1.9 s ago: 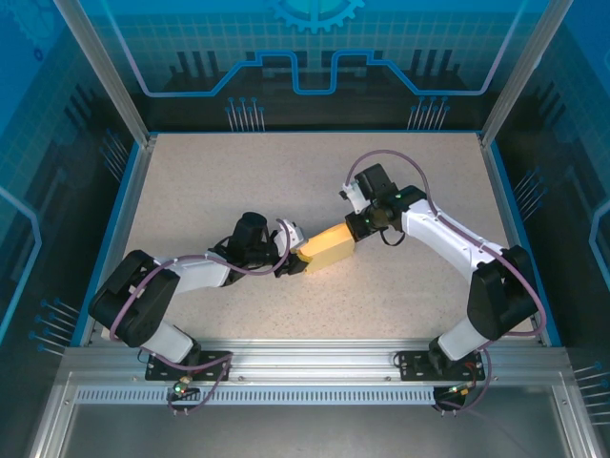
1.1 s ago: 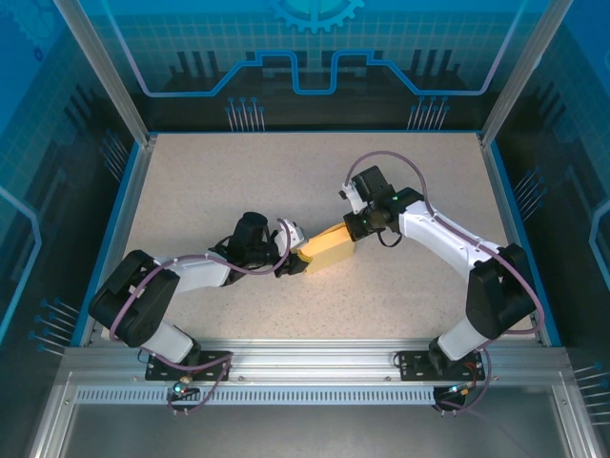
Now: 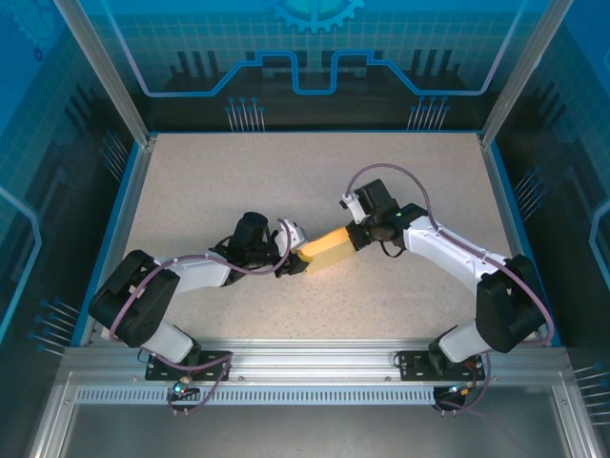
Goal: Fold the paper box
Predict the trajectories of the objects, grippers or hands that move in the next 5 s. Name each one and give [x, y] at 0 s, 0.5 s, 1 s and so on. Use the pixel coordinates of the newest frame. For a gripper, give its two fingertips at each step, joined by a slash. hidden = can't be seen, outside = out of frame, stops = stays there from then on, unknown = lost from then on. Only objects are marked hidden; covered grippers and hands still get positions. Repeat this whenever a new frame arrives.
robot's left gripper: [306, 248]/[311, 260] [304, 243]/[312, 261] [297, 240]/[309, 256] [296, 246]/[306, 253] [299, 250]/[302, 253] [300, 249]/[301, 250] stops

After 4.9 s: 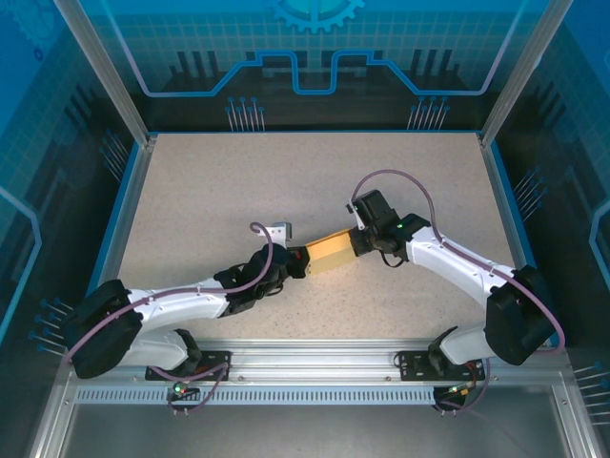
robot's left gripper: [306, 250]/[306, 250] [306, 249]/[306, 249] [306, 252]/[306, 252] [306, 254]/[307, 254] [305, 255]/[314, 258] [289, 243]/[306, 248] [309, 231]/[324, 236] [318, 242]/[327, 247] [320, 244]/[328, 250] stops

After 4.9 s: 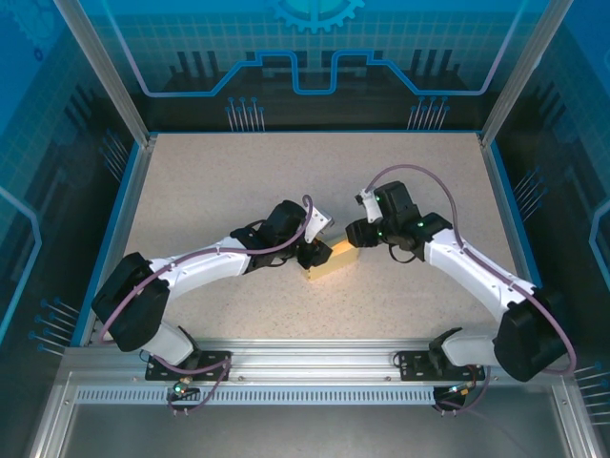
yellow paper box: [331, 258] [330, 257] [330, 257] [330, 257] [330, 257] [330, 257] [329, 258] [327, 259] [327, 259] [326, 245] [323, 219]
robot's left gripper: [322, 245]/[329, 252] [322, 245]/[330, 252] [320, 244]/[333, 256] [300, 240]/[317, 249] [296, 253]/[308, 256] [298, 255]/[307, 257] [291, 247]/[309, 250] [284, 258]/[300, 258] [297, 265]/[308, 263] [297, 256]/[307, 254] [295, 223]/[306, 221]
robot's right gripper: [350, 232]/[364, 227] [352, 234]/[365, 232] [351, 238]/[361, 236] [352, 238]/[361, 236] [352, 238]/[361, 236] [352, 239]/[360, 237] [350, 239]/[362, 237] [348, 240]/[361, 237] [343, 245]/[355, 242] [341, 239]/[352, 237] [337, 211]/[349, 209]

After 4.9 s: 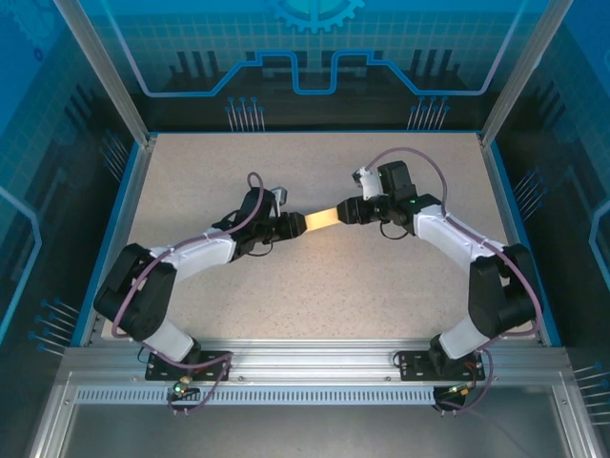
yellow paper box: [322, 219] [324, 220] [325, 235] stops
robot's left gripper: [295, 226]/[305, 224] [298, 225]/[309, 224] [296, 243]/[311, 244] [275, 222]/[297, 226] [226, 214]/[261, 218] [199, 213]/[234, 212] stops
robot's right gripper: [337, 212]/[348, 210] [342, 229]/[354, 226] [344, 245]/[357, 242] [359, 223]/[382, 214] [390, 219]/[427, 210] [401, 237]/[436, 232] [394, 226]/[427, 220] [390, 217]/[422, 211] stops

